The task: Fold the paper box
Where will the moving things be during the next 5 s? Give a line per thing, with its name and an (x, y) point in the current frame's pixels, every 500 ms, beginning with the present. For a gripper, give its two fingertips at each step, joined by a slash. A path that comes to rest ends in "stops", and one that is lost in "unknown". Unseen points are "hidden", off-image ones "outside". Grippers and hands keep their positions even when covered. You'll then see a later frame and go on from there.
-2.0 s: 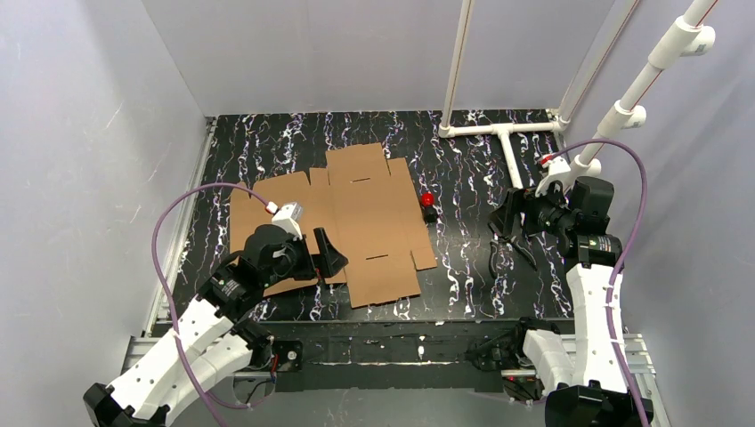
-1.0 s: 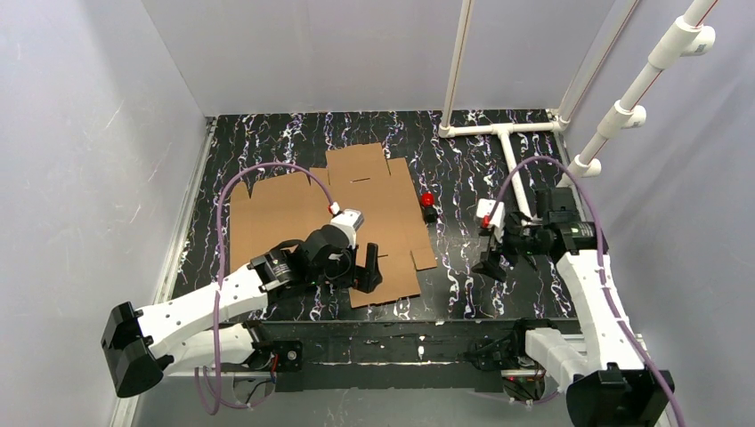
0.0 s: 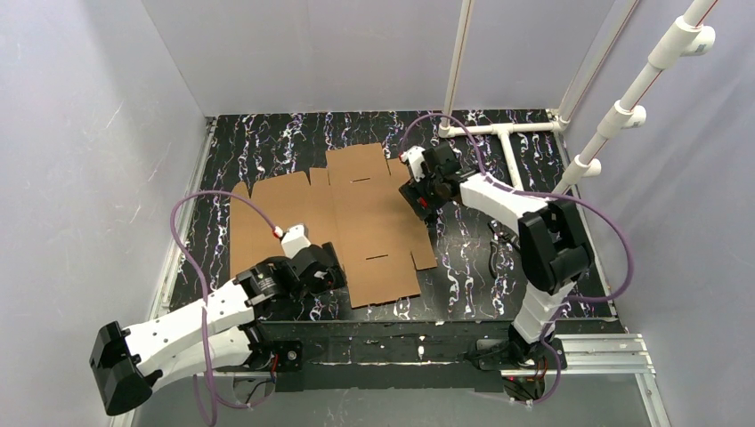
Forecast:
robot's left gripper: (311, 285)/(343, 274) (310, 285)/(340, 272) (309, 283)/(341, 272) (312, 281)/(346, 278) (325, 275)/(356, 273) (326, 275)/(355, 269) (320, 283)/(344, 268) (323, 282)/(340, 269) (329, 275)/(337, 267) (330, 261)/(331, 260) (331, 234)/(333, 234)
robot's right gripper: (418, 212)/(440, 194) (428, 212)/(447, 200) (448, 204)/(464, 196) (443, 195)/(469, 179) (441, 226)/(454, 199) (449, 248)/(457, 223) (438, 252)/(446, 228) (437, 254)/(443, 230) (436, 254)/(443, 230) (436, 254)/(443, 230) (436, 239)/(443, 215)

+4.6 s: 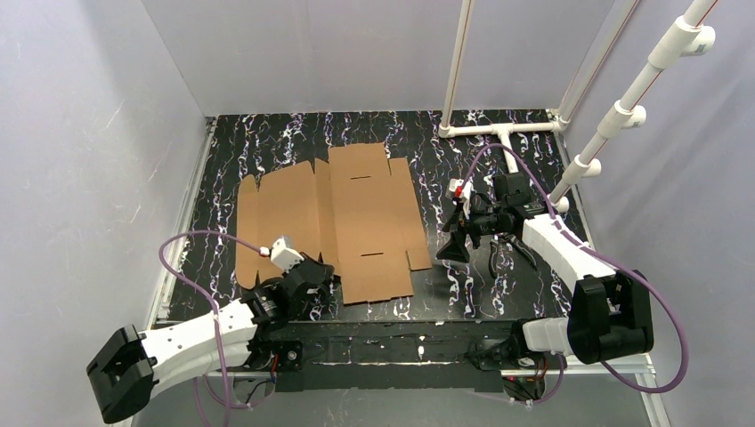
brown cardboard box blank: (336, 223) (353, 218) (366, 214) (361, 221) stops
robot's left gripper: (329, 266)/(331, 265) (327, 238)/(328, 238) (338, 236)/(339, 236) (321, 264)/(347, 254) (309, 273)/(319, 247) (299, 254)/(301, 236) (293, 237)/(294, 236) (288, 209)/(289, 208) (289, 208)/(291, 208) (290, 212)/(291, 213) (297, 217)/(299, 217)
robot's right gripper: (436, 254)/(443, 230) (437, 244)/(444, 220) (426, 225)/(432, 202) (420, 246)/(428, 227) (418, 244)/(427, 226) (418, 246)/(426, 227) (420, 252)/(426, 232) (425, 234)/(428, 211) (421, 214)/(434, 196) (419, 193)/(431, 178) (398, 147)/(403, 118)

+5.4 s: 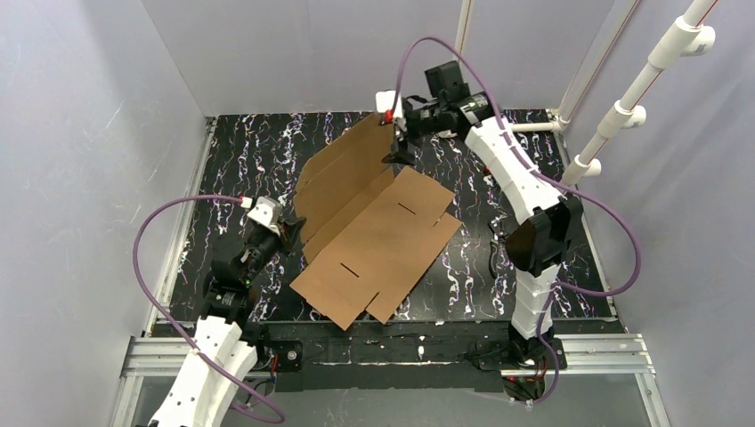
robot's left gripper: (304, 216)/(306, 217) (311, 211)/(312, 212) (314, 212)/(316, 213) (308, 209)/(318, 217) (293, 203)/(323, 224) (315, 186)/(340, 221) (333, 179)/(340, 189) (320, 186)/(321, 188) (311, 198)/(312, 199) (302, 186)/(304, 187) (296, 176)/(298, 177)
robot's right gripper: (383, 159)/(381, 125) (374, 163)/(366, 125) (364, 158)/(359, 140) (361, 157)/(361, 157) (366, 169)/(366, 169) (366, 169)/(366, 169) (365, 168)/(365, 168) (375, 181)/(373, 145) (418, 193)/(431, 172) (424, 185)/(440, 169) (417, 184)/(430, 170)

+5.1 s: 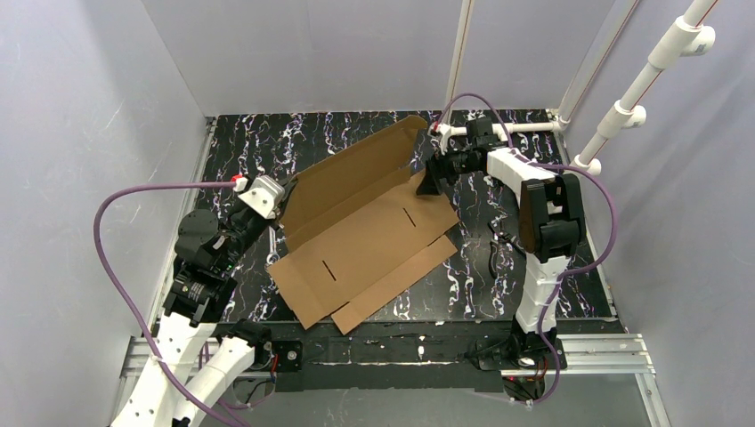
brown cardboard box blank: (360, 224) (352, 234) (355, 230) (359, 226) (363, 222) (364, 214) (358, 201) (363, 207) (364, 229) (357, 231) (358, 233)
robot's left gripper: (296, 176)/(298, 177) (293, 174)/(295, 175) (286, 171)/(288, 172) (281, 176)/(283, 177) (296, 183)/(297, 184) (299, 182)/(301, 183) (298, 167)/(300, 168) (307, 154)/(309, 156) (314, 181)/(315, 183) (300, 176)/(301, 178) (292, 165)/(294, 166)
robot's right gripper: (417, 191)/(429, 178) (420, 204)/(425, 196) (421, 196)/(421, 196) (424, 178)/(424, 178) (429, 181)/(429, 181) (430, 177)/(430, 177) (424, 164)/(424, 164) (418, 156)/(418, 156) (421, 172)/(421, 172) (424, 191)/(432, 174) (431, 222)/(441, 204)

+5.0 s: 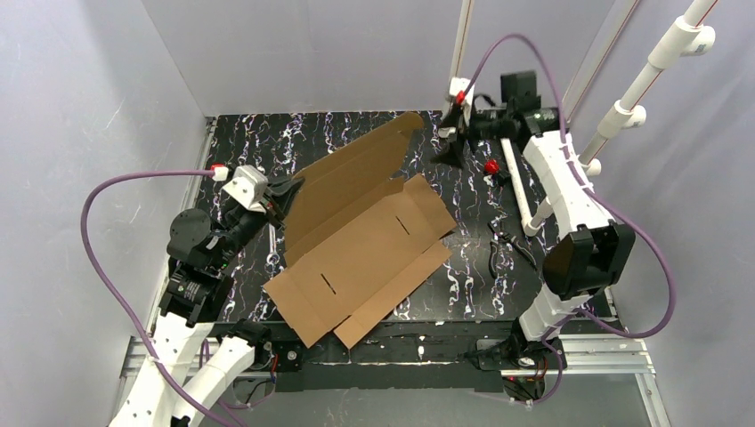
brown cardboard box blank: (357, 232) (363, 247) (363, 257) (364, 254) stops
robot's left gripper: (303, 174)/(305, 175) (317, 186)/(318, 187) (319, 191)/(321, 193) (293, 179)/(322, 212) (290, 167)/(324, 198) (305, 168)/(334, 202) (314, 170)/(339, 205) (324, 167)/(342, 195) (327, 180)/(333, 192) (327, 183)/(332, 193) (328, 188)/(329, 190)
robot's right gripper: (429, 160)/(436, 130) (388, 172)/(383, 136) (377, 168)/(377, 167) (386, 165)/(386, 165) stops

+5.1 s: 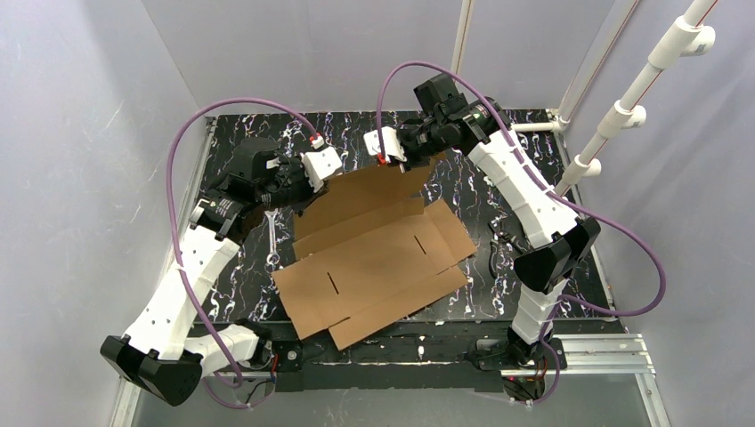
brown cardboard box blank: (369, 254) (367, 246) (365, 232) (363, 221) (363, 216) (361, 209) (357, 201) (352, 199) (349, 199) (346, 199) (348, 206)
robot's left gripper: (328, 188)/(329, 190) (318, 193)/(319, 194) (310, 189)/(311, 191) (298, 201)/(299, 202) (297, 190)/(298, 191) (300, 176)/(301, 178) (298, 174)/(300, 176) (296, 164)/(297, 166) (309, 177)/(311, 179) (312, 182)/(313, 183) (314, 197)/(315, 198)
robot's right gripper: (388, 164)/(388, 164) (396, 175)/(392, 137) (434, 219)/(436, 189) (434, 218)/(440, 191) (428, 197)/(435, 173) (436, 175)/(450, 153) (429, 171)/(437, 155) (426, 152)/(426, 152) (422, 157)/(422, 157) (420, 164)/(420, 164) (425, 192)/(429, 181)

